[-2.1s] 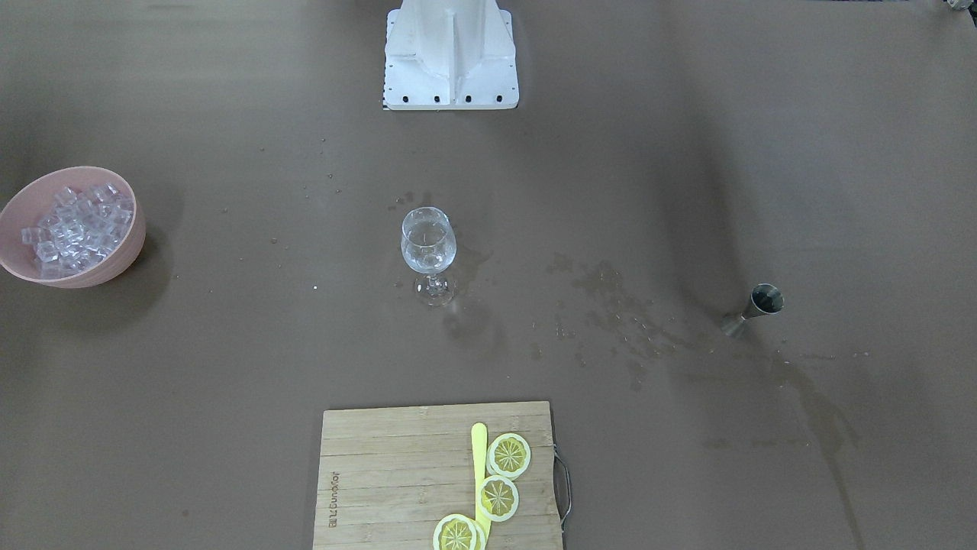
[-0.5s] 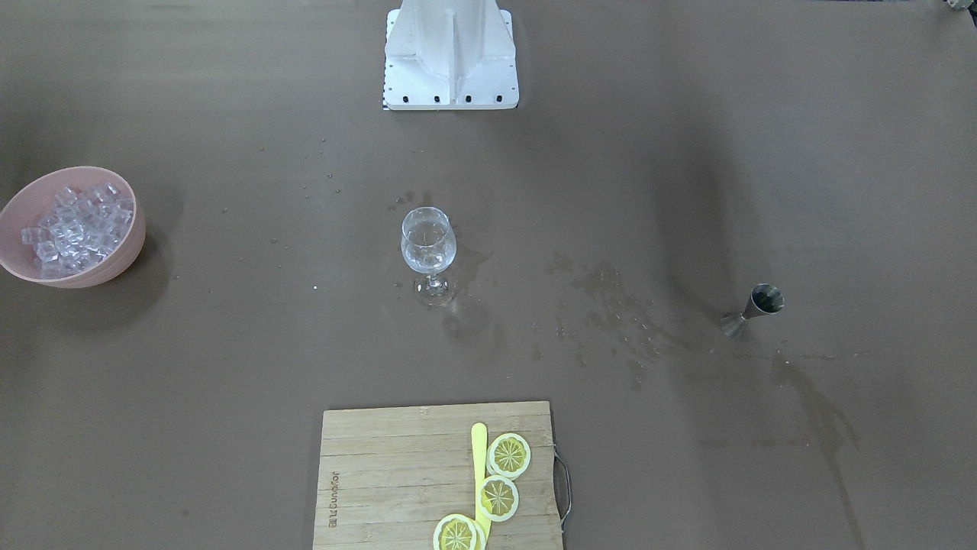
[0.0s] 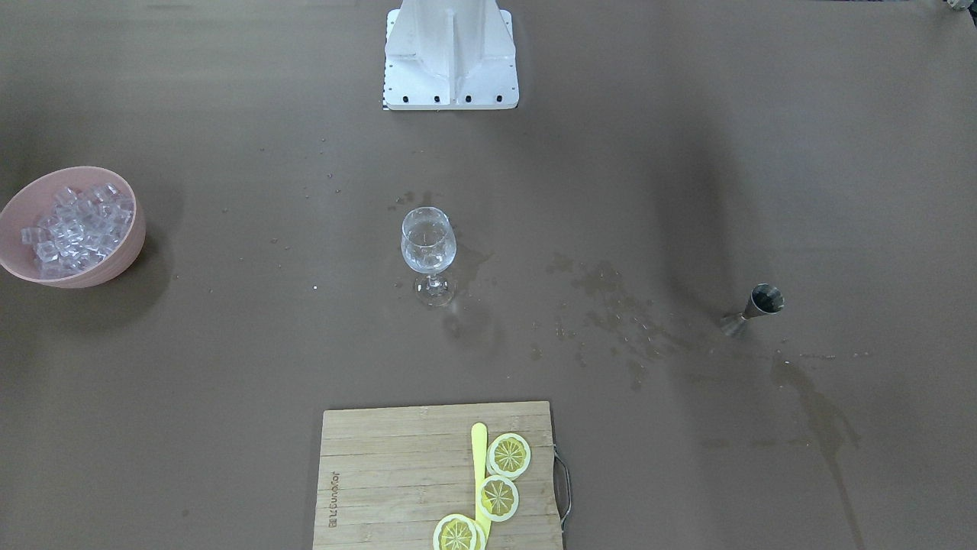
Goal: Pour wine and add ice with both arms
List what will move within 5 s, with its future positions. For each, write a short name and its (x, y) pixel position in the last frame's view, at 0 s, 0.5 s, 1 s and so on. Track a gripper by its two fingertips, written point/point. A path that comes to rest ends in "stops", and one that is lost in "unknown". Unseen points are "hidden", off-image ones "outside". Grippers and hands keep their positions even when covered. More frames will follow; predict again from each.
robot's left gripper: outside outside outside outside outside outside/(928, 205) (906, 214)/(844, 212) (870, 204)/(813, 205) (839, 215)/(786, 220) (809, 227)/(756, 235) (773, 245)/(722, 253)

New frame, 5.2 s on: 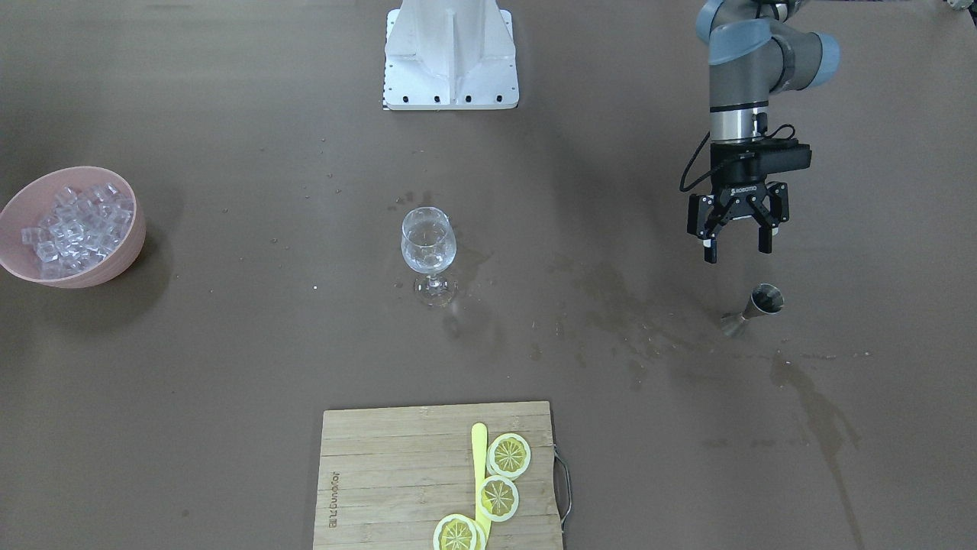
robot's left gripper: (763, 254)/(713, 263) (781, 267)/(732, 280) (772, 282)/(724, 297) (768, 296)/(720, 312) (775, 301)/(728, 319) (774, 303)/(728, 321) (775, 304)/(730, 322) (771, 307)/(727, 324) (772, 309)/(730, 326) (775, 312)/(735, 328) (773, 318)/(742, 331)

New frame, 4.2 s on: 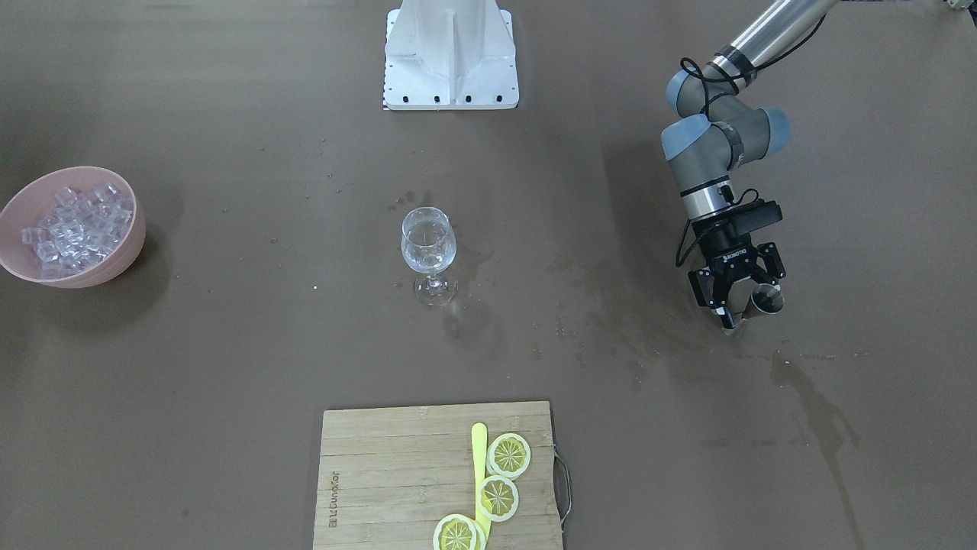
steel jigger: (754, 309) (756, 309) (757, 309) (754, 304) (738, 287) (721, 269) (675, 256) (621, 244) (572, 227) (536, 202) (508, 185)
robot's left gripper: (774, 310)/(732, 327) (774, 314)/(737, 329) (771, 321)/(747, 331) (764, 326)/(753, 331) (755, 322)/(743, 326) (728, 302)/(714, 304) (675, 295)/(659, 296) (620, 278)/(605, 277) (567, 260)/(552, 257) (532, 237)/(518, 232) (509, 218)/(496, 212)

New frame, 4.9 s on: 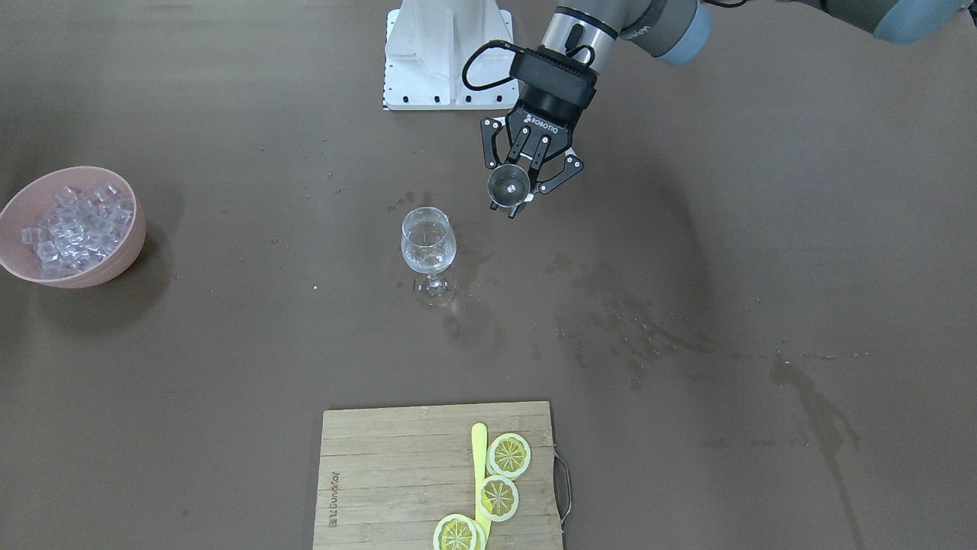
steel jigger: (510, 186) (497, 179) (485, 172) (471, 164) (459, 160) (449, 157) (438, 152) (436, 156) (437, 162) (442, 173) (448, 184)
robot's left gripper: (511, 220)/(497, 213) (506, 216)/(492, 210) (494, 208)/(481, 202) (479, 191)/(466, 185) (470, 187)/(457, 182) (462, 181)/(449, 176) (453, 175)/(440, 170) (452, 180)/(440, 175) (459, 182)/(447, 178) (471, 201)/(459, 196) (468, 203)/(456, 198)

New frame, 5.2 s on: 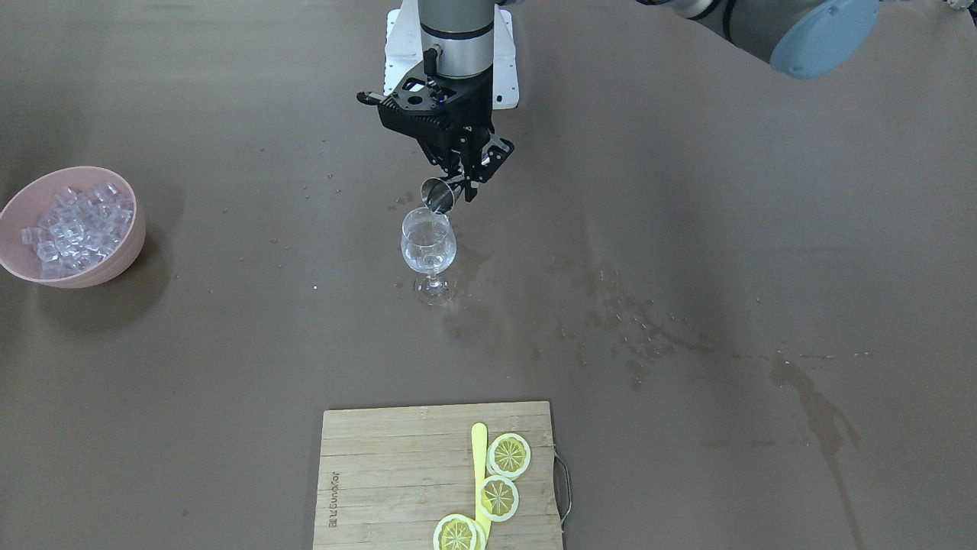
steel jigger: (450, 188) (450, 179) (451, 170) (453, 162) (459, 151) (498, 158) (541, 167) (614, 189) (727, 227) (785, 266) (828, 306)
robot's left gripper: (471, 200)/(459, 195) (474, 180)/(462, 175) (477, 179)/(464, 175) (481, 169)/(468, 165) (491, 155)/(478, 152) (492, 156)/(479, 153) (527, 169)/(512, 165) (630, 213)/(613, 208) (726, 254)/(708, 250) (780, 309)/(765, 305) (819, 333)/(806, 330)

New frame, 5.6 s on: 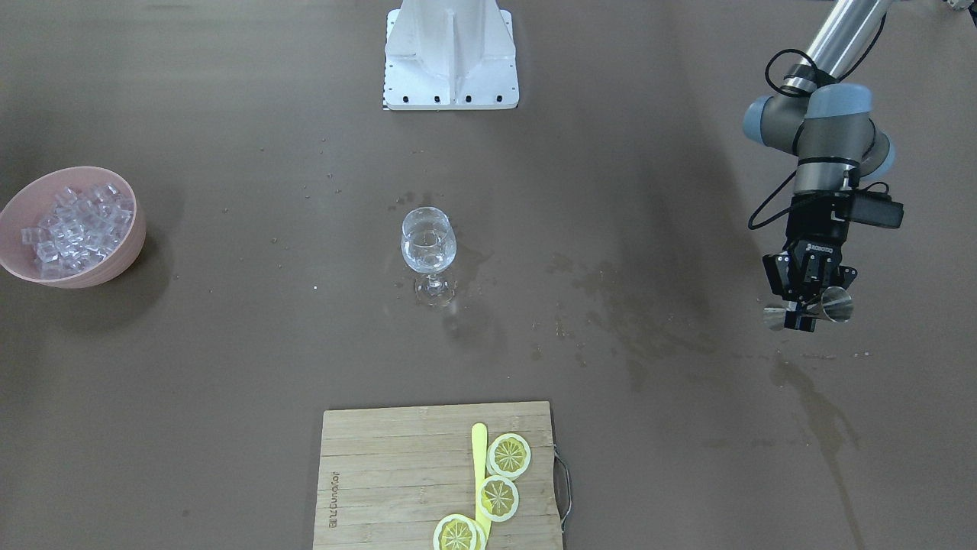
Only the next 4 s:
steel jigger: (812, 309) (811, 309) (810, 308) (804, 303) (795, 299) (785, 298) (779, 296) (774, 301) (769, 305)
robot's left gripper: (804, 331)/(792, 329) (792, 328)/(780, 328) (816, 330)/(804, 332) (804, 323)/(792, 325) (800, 321)/(788, 323) (787, 318)/(774, 320) (779, 318)/(767, 319) stops

